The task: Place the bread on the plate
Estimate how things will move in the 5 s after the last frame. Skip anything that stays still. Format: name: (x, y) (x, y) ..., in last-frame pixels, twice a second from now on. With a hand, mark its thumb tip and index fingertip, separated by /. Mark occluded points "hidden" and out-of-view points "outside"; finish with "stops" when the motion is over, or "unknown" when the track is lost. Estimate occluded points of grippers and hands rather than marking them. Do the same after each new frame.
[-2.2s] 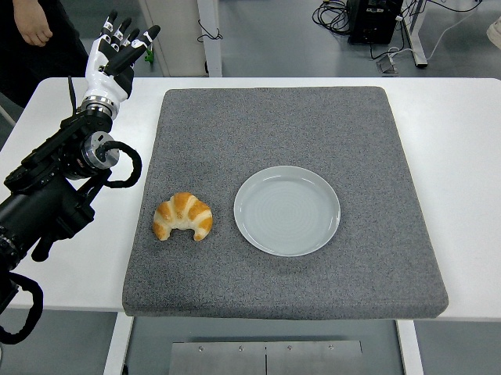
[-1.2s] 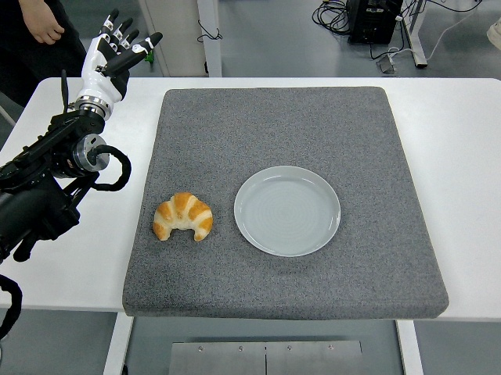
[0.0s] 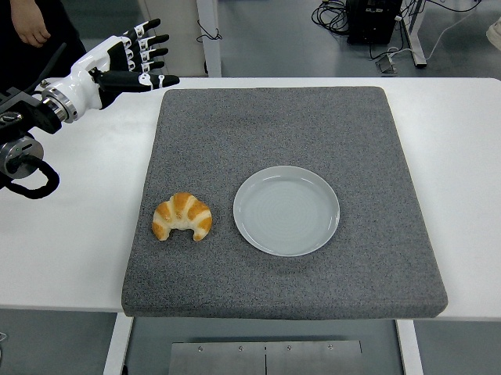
croissant: (182, 215) (182, 215) (182, 215) (182, 215) (182, 215) (182, 215) (182, 215) (183, 211) (183, 204) (172, 149) (186, 98)
black and white robot hand: (179, 80)/(160, 21) (171, 129)/(168, 61) (160, 172)/(174, 96) (158, 204)/(182, 129) (167, 222)/(192, 150) (176, 232)/(200, 162) (188, 233)/(207, 172) (193, 227)/(209, 182) (190, 218)/(207, 191) (181, 163)/(195, 135) (195, 113)/(210, 82)
human hand: (49, 36)/(45, 41) (63, 30)/(60, 35) (66, 32)/(70, 33) (48, 29)/(63, 27) (36, 28)/(55, 34) (44, 35)/(48, 44) (76, 30)/(72, 35) (87, 25)/(84, 30) (76, 31)/(73, 37) (60, 35)/(56, 40) (48, 29)/(44, 35)

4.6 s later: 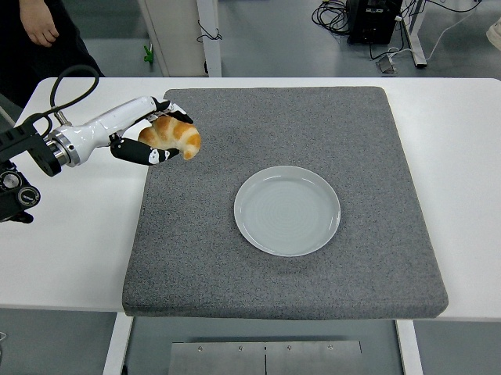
croissant: (170, 137) (190, 89) (218, 56) (273, 87) (294, 132) (290, 167) (287, 183) (286, 198) (285, 206) (283, 209) (282, 210)
black and white robot hand: (179, 152)/(193, 123) (199, 105)/(214, 73) (227, 73)/(244, 39) (279, 105)/(304, 71) (298, 148)/(327, 121) (294, 182)/(322, 158) (291, 197)/(318, 174) (291, 210)/(318, 188) (289, 218)/(314, 196) (288, 221)/(313, 200) (287, 224)/(313, 197)
human hand: (58, 35)/(54, 41) (46, 28)/(41, 34) (40, 25)/(35, 32) (54, 38)/(49, 44) (55, 36)/(52, 42) (54, 37)/(50, 43) (58, 37)/(53, 43) (52, 41)/(47, 46) (56, 41)/(51, 46) (42, 42)/(37, 48) (57, 40)/(53, 46)

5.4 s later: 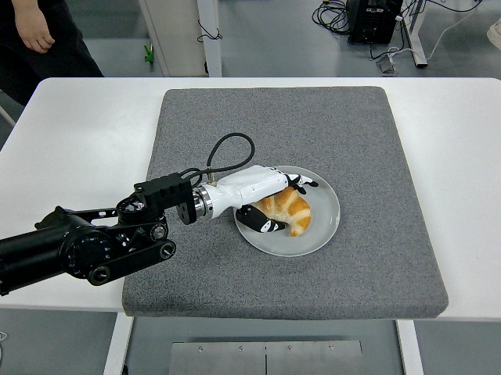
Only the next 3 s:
black and white robot hand: (285, 227)/(318, 184) (290, 219)/(325, 170) (284, 170)/(301, 105) (277, 116)/(270, 34) (234, 80)/(204, 17) (195, 52)/(154, 8) (189, 34)/(143, 5)
human hand: (53, 41)/(49, 47) outside outside (86, 33)/(83, 40) (34, 43)/(28, 48) (53, 43)/(48, 48) (43, 43)/(39, 48)

